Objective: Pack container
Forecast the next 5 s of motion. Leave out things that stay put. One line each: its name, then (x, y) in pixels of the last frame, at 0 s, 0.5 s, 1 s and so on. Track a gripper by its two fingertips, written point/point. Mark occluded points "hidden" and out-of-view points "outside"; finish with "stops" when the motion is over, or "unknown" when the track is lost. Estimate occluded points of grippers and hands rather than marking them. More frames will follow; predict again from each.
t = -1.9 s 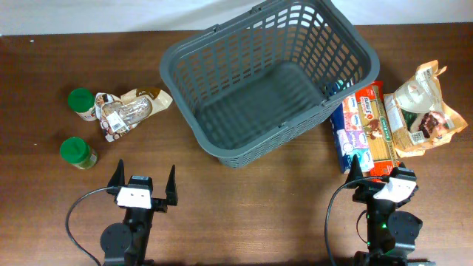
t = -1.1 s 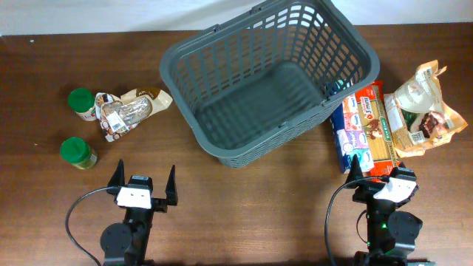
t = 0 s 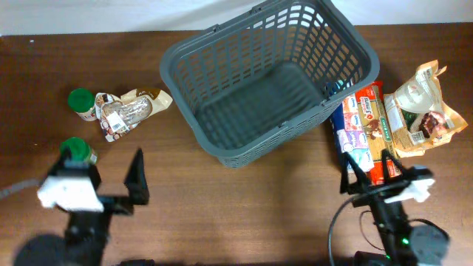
grey plastic basket: (268, 81) (268, 81) (268, 81) (267, 80) (262, 76) (260, 72) (269, 71) (274, 71) (271, 71) (264, 70) (254, 70)
robot's left gripper: (75, 149)/(132, 148) (56, 96)/(121, 101) (113, 102)/(130, 105) (212, 158)/(212, 158) (248, 162)/(248, 162) (239, 148)/(239, 148) (208, 135)/(208, 135) (135, 131)/(141, 132) (111, 140)/(117, 141) (111, 145)/(117, 146) (104, 146)/(123, 147)
robot's right gripper: (348, 153)/(381, 151) (378, 145)/(426, 149) (384, 105)/(400, 108) (374, 81)/(374, 81) (327, 66)/(327, 66) (328, 84)/(328, 84) (330, 97)/(330, 97) (407, 43)/(408, 43) (392, 62)/(392, 62) (354, 54)/(354, 54) (351, 72)/(351, 72)

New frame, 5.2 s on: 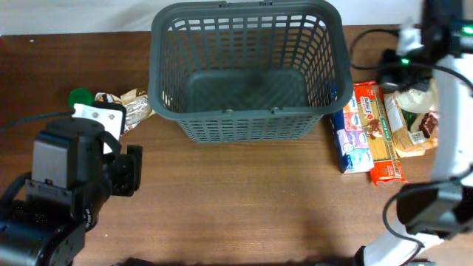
orange and tan food bag: (422, 114) (422, 114) (421, 114) (420, 113) (419, 113) (441, 69) (364, 58) (287, 46) (289, 72) (293, 86) (293, 83)
robot's left gripper: (94, 145)/(132, 147) (82, 138)/(141, 142) (51, 135)/(115, 132) (54, 120)/(116, 118) (74, 108)/(130, 110) (79, 106)/(134, 109) stops
robot's right gripper: (380, 83)/(380, 83) (417, 77)/(424, 79) (454, 58)/outside (407, 105)/(438, 106) (414, 113)/(415, 113) (445, 65)/(445, 65) outside (290, 40)/(291, 40) (294, 64)/(294, 64) (280, 77)/(315, 75) outside

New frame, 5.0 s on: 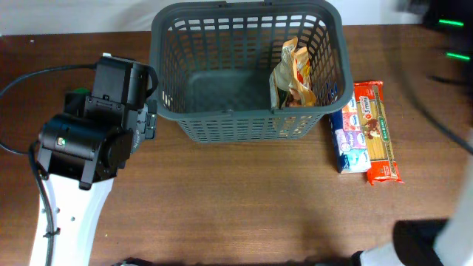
red-ended spaghetti packet: (375, 132) (375, 132) (375, 132) (373, 133) (383, 118) (397, 53) (302, 39) (242, 55) (231, 65) (224, 77) (225, 79)
Kleenex tissue multipack: (348, 128) (348, 128) (348, 128) (341, 130) (334, 129) stops
robot's right gripper: outside (415, 76)/(447, 94) (371, 103)/(401, 113) (352, 118)/(382, 124) (376, 123)/(378, 123) (426, 15)/(428, 15) (283, 20)/(284, 18) (230, 55)/(230, 54) (223, 68)/(225, 62) (254, 52)/(276, 36) (401, 15)/(436, 25)

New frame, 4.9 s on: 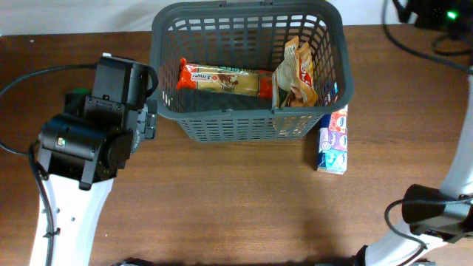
Kleenex tissue multipack: (334, 129) (334, 129) (332, 127) (360, 105) (404, 26) (263, 30) (233, 42) (230, 51) (227, 55) (224, 60) (222, 61)
robot's left gripper: (79, 106)/(134, 109) (79, 106)/(134, 109) (79, 106)/(134, 109) (79, 106)/(134, 109) (79, 106)/(134, 109) (79, 106)/(134, 109) (79, 106)/(134, 109) (79, 106)/(134, 109) (79, 106)/(134, 109) (85, 97)/(139, 100) (74, 87)/(125, 76)
robot's right gripper: outside/(436, 4) (351, 80)/(378, 91) (320, 122)/(344, 132) (348, 117)/(349, 118) outside (259, 30)/(259, 29) (238, 47)/(238, 46) (233, 60)/(246, 43) outside (435, 40)/(459, 59) (423, 55)/(447, 77)

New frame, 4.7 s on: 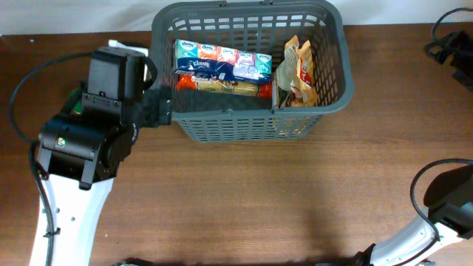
brown and cream snack pouch: hidden hidden (130, 112) (130, 112) (132, 117) (136, 125) (137, 126) (136, 128) (136, 132) (135, 134) (129, 108)
robot's left gripper: (104, 87)/(157, 90) (66, 87)/(110, 72) (108, 105)/(136, 95) (117, 96)/(137, 99) (117, 85)/(131, 97) (120, 100)/(132, 114) (113, 77)/(134, 104) (119, 87)/(139, 112) (121, 118)/(139, 138) (124, 131)/(136, 145) (128, 128)/(128, 128)

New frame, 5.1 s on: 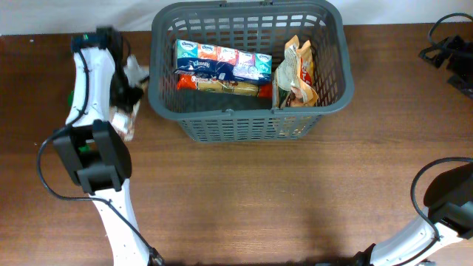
brown and cream snack pouch: (128, 102) (118, 31) (285, 1) (275, 22) (264, 43) (256, 59) stops
robot's left gripper: (127, 112)/(127, 112) (115, 5)/(115, 5) (248, 4)/(248, 4) (252, 52)/(252, 52) (248, 27)/(252, 65) outside/(258, 24) (113, 17)/(156, 41) (34, 59)/(77, 54) (63, 97)/(98, 90) (63, 103)/(97, 94) (66, 115)/(96, 105)

